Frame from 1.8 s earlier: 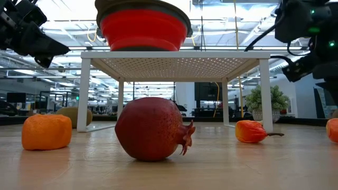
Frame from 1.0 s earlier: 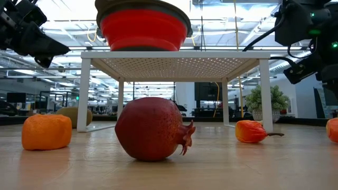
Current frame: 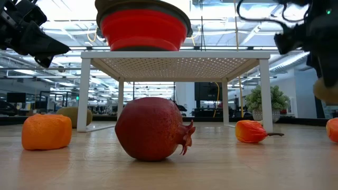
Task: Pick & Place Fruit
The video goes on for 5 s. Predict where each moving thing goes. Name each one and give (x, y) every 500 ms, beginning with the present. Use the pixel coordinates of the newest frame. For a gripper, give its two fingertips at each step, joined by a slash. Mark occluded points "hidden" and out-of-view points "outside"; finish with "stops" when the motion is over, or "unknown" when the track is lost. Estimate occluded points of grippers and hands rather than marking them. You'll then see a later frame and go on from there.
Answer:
robot's left gripper: (69, 49)/(68, 48) (68, 49)/(67, 48) (68, 49)/(67, 48) (68, 49)/(67, 48) (68, 49)/(67, 48) (68, 49)/(67, 48) (68, 48)/(67, 47) (68, 47)/(67, 46) (68, 47)/(67, 46) (69, 45)/(68, 44) (70, 38)/(69, 37)
robot's right gripper: (330, 86)/(327, 90) (314, 51)/(304, 63) (297, 0)/(281, 22) outside outside outside outside outside outside outside outside

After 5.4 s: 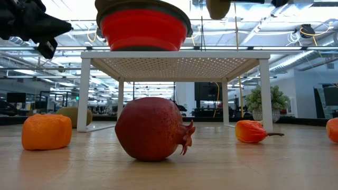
brown kiwi: (218, 5) (217, 7) (216, 9) (215, 10) (215, 10) (215, 10) (215, 10) (215, 7) (212, 2) (206, 2) (204, 4)
robot's left gripper: (71, 26)/(71, 25) (79, 17)/(78, 16) (91, 14)/(91, 13) (110, 1)/outside outside outside outside outside outside outside outside
robot's right gripper: outside (214, 11)/outside (213, 12)/(213, 0) (213, 12)/(213, 1) (213, 12)/(213, 1) (213, 12)/(213, 1) (213, 12)/(213, 1) (212, 10)/outside (209, 1)/outside (201, 3)/outside (200, 2)/outside

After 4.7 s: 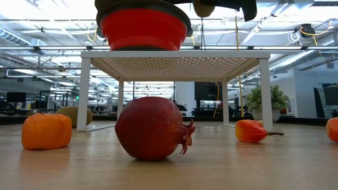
brown kiwi: (204, 3) (203, 4) (204, 4) (204, 4) (198, 6) (191, 1) (185, 0) (181, 0) hidden hidden hidden
robot's left gripper: outside outside outside outside outside outside outside outside outside (157, 6)/(163, 0) (150, 27)/(157, 21)
robot's right gripper: (200, 3)/outside (200, 2)/outside (200, 2)/outside (200, 2)/outside (205, 1)/outside outside (231, 1)/outside outside outside outside outside

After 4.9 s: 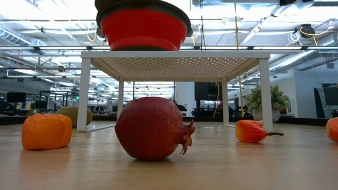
robot's left gripper: (151, 24)/(158, 19) (151, 30)/(157, 24) (155, 38)/(162, 34) (155, 39)/(163, 33) (152, 28)/(161, 18) outside outside outside (99, 6)/(99, 6) (89, 20)/(89, 20) (87, 25)/(86, 25)
robot's right gripper: outside outside outside outside outside outside outside outside (290, 11)/(288, 12) (293, 35)/(284, 36) (310, 40)/(285, 46)

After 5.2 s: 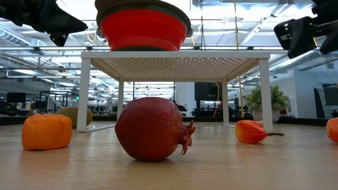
robot's right gripper: (317, 53)/(288, 57) outside/(321, 75) outside outside outside outside outside outside outside outside outside

